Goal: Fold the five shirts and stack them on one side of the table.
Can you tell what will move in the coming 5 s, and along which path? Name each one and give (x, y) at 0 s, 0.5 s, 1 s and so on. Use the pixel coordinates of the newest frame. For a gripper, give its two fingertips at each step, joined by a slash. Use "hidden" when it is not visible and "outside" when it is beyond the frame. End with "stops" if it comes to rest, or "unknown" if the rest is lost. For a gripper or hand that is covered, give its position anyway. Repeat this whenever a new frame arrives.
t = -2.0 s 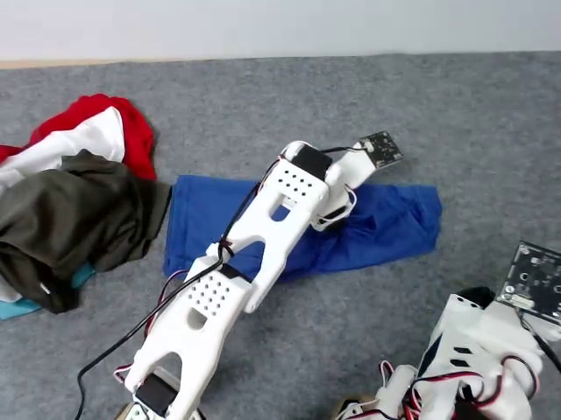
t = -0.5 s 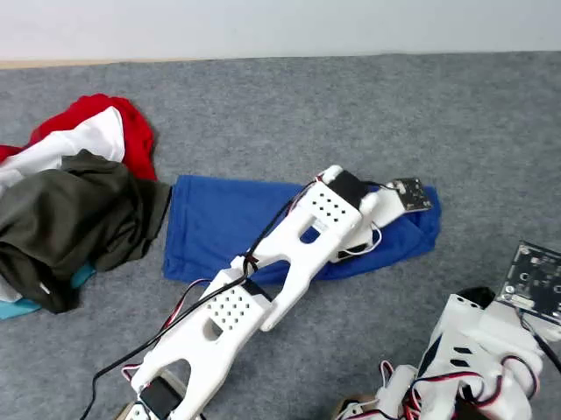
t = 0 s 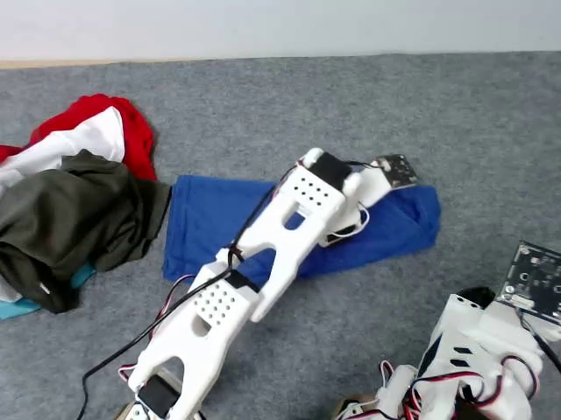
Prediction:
left gripper: (337, 242)/(331, 239) (337, 242)/(331, 239) (352, 253)/(346, 249) (350, 238)/(343, 235) (347, 249)/(340, 246) (336, 248)/(329, 244) (318, 240)/(311, 237) (279, 207)/(269, 204) (211, 205)/(187, 205) (200, 213)/(178, 213) (204, 221)/(190, 220)

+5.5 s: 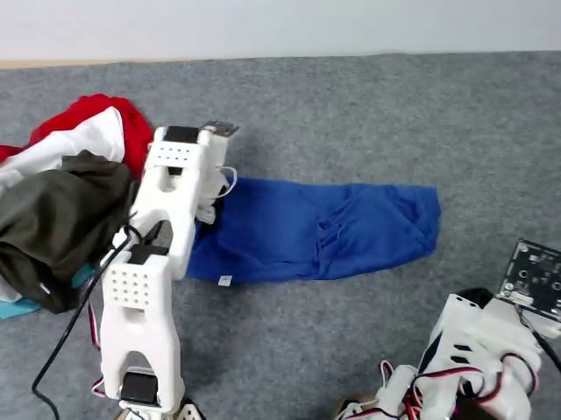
blue shirt: (300, 229) (325, 227) (350, 223) (365, 220) (372, 223) (373, 228) (373, 233) (373, 238) stops
left gripper: (209, 229)/(202, 228) (271, 216)/(264, 213) (332, 209)/(325, 205) (378, 208)/(372, 203) (403, 216)/(397, 211) (414, 230)/(407, 224) (409, 246)/(401, 240) (405, 263)/(395, 255) (417, 259)/(403, 243) (340, 198)/(318, 182) (208, 203)/(184, 195)
right gripper: (477, 292)/(460, 297) (477, 292)/(460, 297) (477, 292)/(460, 297) (477, 292)/(460, 297) (477, 292)/(460, 297) (477, 292)/(460, 297) (476, 293)/(459, 297) (475, 293)/(459, 297) (475, 293)/(458, 297) (479, 295)/(463, 295) (454, 252)/(437, 251)

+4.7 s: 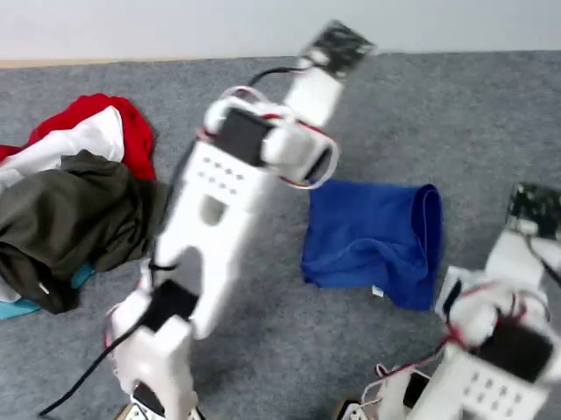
blue shirt: (373, 239) (373, 239) (373, 239) (377, 239) (380, 240) (380, 240) (380, 239) (381, 236) (384, 232) stops
left gripper: (300, 168)/(274, 153) (147, 226)/(124, 222) (106, 228)/(85, 228) (84, 228)/(64, 230) (85, 229)/(65, 232) (90, 238)/(70, 241) (96, 246)/(77, 249) stops
right gripper: (480, 296)/(465, 295) (437, 222)/(419, 222) (442, 213)/(430, 212) (463, 214)/(452, 212) (455, 221)/(445, 219) (454, 216)/(443, 215) (439, 219)/(430, 218) (442, 210)/(431, 208) (439, 202)/(422, 200) (436, 208)/(412, 207) (433, 237)/(402, 235)

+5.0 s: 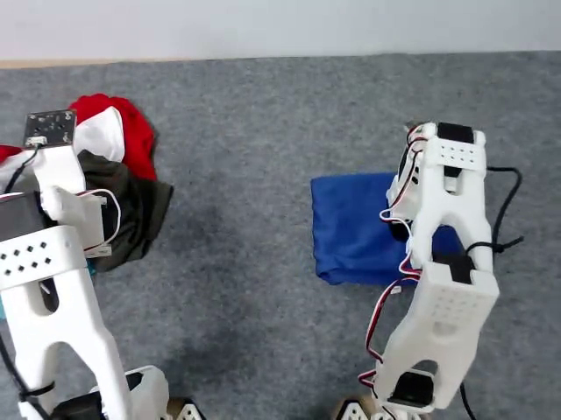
blue shirt: (386, 230) (386, 230) (385, 235) (384, 240) (411, 217) (420, 201) (421, 199) (421, 199) (421, 197) (420, 199) (452, 213)
right gripper: (433, 237)/(402, 235) (442, 210)/(404, 208) (428, 217)/(402, 217) (415, 225)/(401, 225) (446, 196)/(438, 200) (461, 181)/(446, 185) (464, 186)/(436, 181) (446, 205)/(418, 189) (437, 207)/(415, 194) (433, 204)/(421, 197) (464, 216)/(458, 211)

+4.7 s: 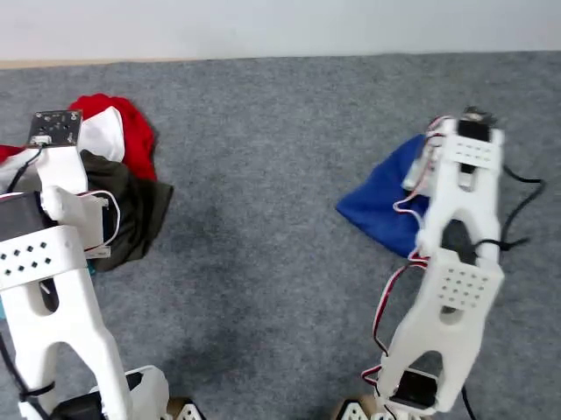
blue shirt: (418, 201) (475, 221) (532, 241) (554, 249) stops
dark olive shirt: (77, 224) (77, 224) (77, 224) (77, 224) (77, 224) (77, 224) (77, 224) (77, 224) (77, 224) (77, 223) (98, 208)
left gripper: (96, 248)/(77, 249) (97, 249)/(78, 250) (98, 251)/(78, 251) (98, 254)/(78, 255) (98, 258)/(78, 259) (97, 259)/(76, 260) (96, 259)/(75, 261) (81, 269)/(50, 265) (66, 270)/(27, 261) (51, 241)/(24, 231) (71, 191)/(62, 188)
right gripper: (432, 204)/(424, 199) (486, 224)/(481, 219) (540, 244)/(538, 239) (559, 252)/(559, 246) (559, 252)/(559, 244) (559, 253)/(549, 240) (558, 255)/(538, 235) (522, 281)/(501, 268) (492, 305)/(469, 298) (486, 314)/(464, 308) (484, 317)/(461, 311)

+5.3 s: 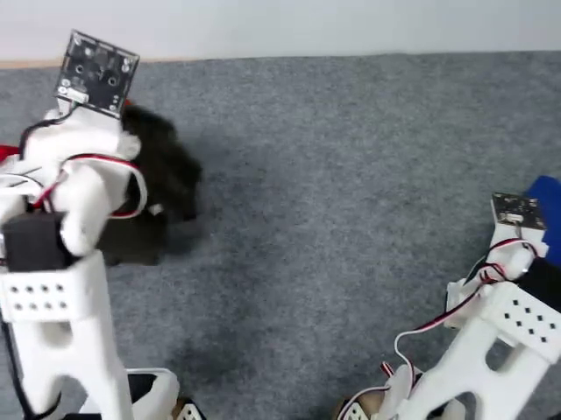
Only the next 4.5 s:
dark olive shirt: (128, 186) (284, 168) (245, 233) (243, 234) (243, 234) (243, 234) (240, 234) (223, 236) (195, 250) (196, 249)
left gripper: (112, 137)/(103, 135) (245, 85)/(234, 86) (176, 200)/(162, 198) (179, 194)/(137, 192) (236, 248)/(202, 226) (232, 248)/(212, 233) (184, 230)/(177, 226) (92, 218)/(85, 217) (18, 249)/(11, 247) (38, 253)/(18, 251)
right gripper: (484, 317)/(461, 311) (484, 317)/(461, 311) (472, 312)/(449, 309) (425, 293)/(403, 300) (425, 292)/(403, 299) (425, 292)/(403, 299) (425, 293)/(403, 300) (419, 295)/(398, 302) (385, 289)/(365, 301) (306, 271)/(288, 287)

